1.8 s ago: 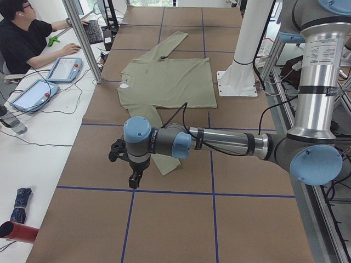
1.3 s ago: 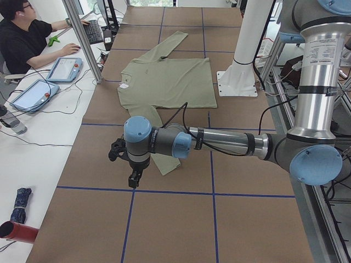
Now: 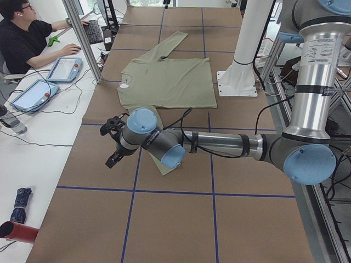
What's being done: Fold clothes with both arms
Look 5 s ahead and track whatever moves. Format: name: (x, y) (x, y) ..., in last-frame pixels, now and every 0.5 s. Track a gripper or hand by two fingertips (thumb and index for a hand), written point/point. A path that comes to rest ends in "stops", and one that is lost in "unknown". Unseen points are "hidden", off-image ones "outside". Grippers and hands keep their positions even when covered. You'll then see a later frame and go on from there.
hand on the left: (74, 44)/(81, 47) (74, 44)/(81, 47) (74, 44)/(81, 47) (77, 43)/(84, 45) (81, 40)/(89, 42) (85, 38)/(93, 39) (83, 40)/(91, 41) (78, 43)/(85, 45) (75, 45)/(81, 47) stops
robot's right gripper: (166, 9)/(164, 5) (169, 25)/(170, 22) (175, 29)/(175, 26) (175, 32)/(175, 29) (176, 33)/(176, 30) (177, 34)/(177, 31) (177, 34)/(177, 31) (176, 33)/(176, 33) (174, 30)/(174, 30) (165, 28)/(165, 28) (154, 39)/(154, 38)

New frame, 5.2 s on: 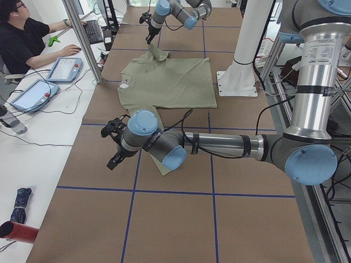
robot's left gripper: (113, 166)/(127, 152) (114, 168)/(128, 154) (115, 171)/(129, 156) (116, 173)/(130, 158) (116, 173)/(130, 158) (113, 170)/(128, 155) (126, 164)/(138, 150) (148, 165)/(159, 152) (163, 167)/(173, 156) (170, 168)/(180, 158) (172, 167)/(179, 161)
robot's right gripper: (149, 44)/(149, 44) (141, 63)/(141, 63) (144, 74)/(144, 74) (146, 81)/(146, 81) (145, 85)/(147, 79) (139, 79)/(143, 70) (136, 56)/(138, 49) (147, 32)/(147, 27) (161, 24)/(161, 18) stops

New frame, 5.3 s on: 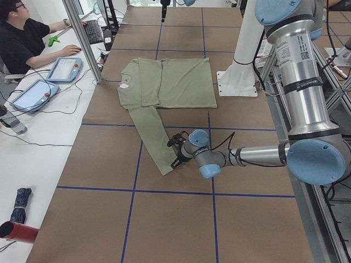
olive long-sleeved shirt: (163, 94) (163, 94) (163, 94) (164, 91) (164, 87) (165, 86) (166, 85) stops
robot's left gripper: (174, 167)/(180, 161) (176, 165)/(178, 164) (173, 156)/(173, 156) (148, 129)/(148, 128) (131, 91)/(131, 91) (136, 65)/(136, 65) (147, 53)/(147, 53) (158, 55)/(158, 54) (159, 57)/(162, 52) (153, 65)/(159, 56) (139, 79)/(147, 70)
robot's right gripper: (163, 23)/(163, 18) (163, 23)/(163, 18) (163, 23)/(163, 18) (163, 23)/(163, 17) (163, 23)/(164, 18) (163, 23)/(164, 18) (163, 23)/(163, 18) (163, 23)/(163, 18) (163, 24)/(163, 18) (157, 30)/(157, 25) (151, 44)/(150, 38)

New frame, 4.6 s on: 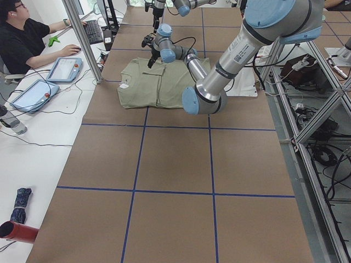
robot's left gripper: (150, 68)/(156, 59) (137, 82)/(145, 73) (135, 93)/(144, 83) (136, 95)/(145, 85) stops
robot's right gripper: (155, 34)/(154, 28) (151, 47)/(150, 40) (156, 61)/(155, 53) (160, 72)/(158, 65) (159, 77)/(158, 71) (160, 77)/(159, 72) (160, 76)/(159, 72) (160, 73)/(160, 73) (156, 67)/(156, 67) (150, 57)/(150, 57) (149, 59)/(148, 56)

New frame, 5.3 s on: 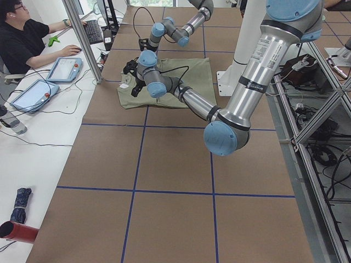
robot's left gripper: (136, 96)/(144, 86) (138, 96)/(143, 84) (145, 94)/(149, 81) (165, 94)/(168, 82) (183, 104)/(184, 91) (202, 105)/(201, 94) (213, 106)/(211, 97) (215, 108)/(213, 100) (214, 107)/(213, 101) stops
robot's right gripper: (149, 64)/(148, 57) (153, 62)/(152, 55) (161, 53)/(161, 48) (173, 52)/(174, 47) (187, 57)/(188, 52) (194, 56)/(195, 52) stops

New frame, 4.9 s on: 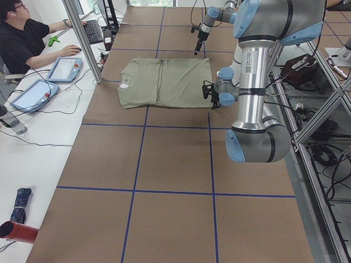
robot's left gripper: (213, 109)/(212, 103) (213, 106)/(213, 105) (211, 101)/(211, 100) (210, 93)/(210, 93) (210, 92)/(210, 92) (210, 92)/(210, 92) (210, 90)/(210, 90) (219, 73)/(219, 72) (211, 69)/(211, 69) (182, 77)/(182, 77) (154, 81)/(154, 80)
robot's right gripper: (195, 56)/(196, 51) (195, 56)/(196, 52) (199, 59)/(201, 55) (203, 61)/(205, 57) (204, 61)/(206, 58) (204, 61)/(205, 59) (205, 58)/(205, 58) (211, 43)/(211, 43) (207, 40)/(207, 40) (186, 45)/(186, 45) (162, 46)/(162, 45)

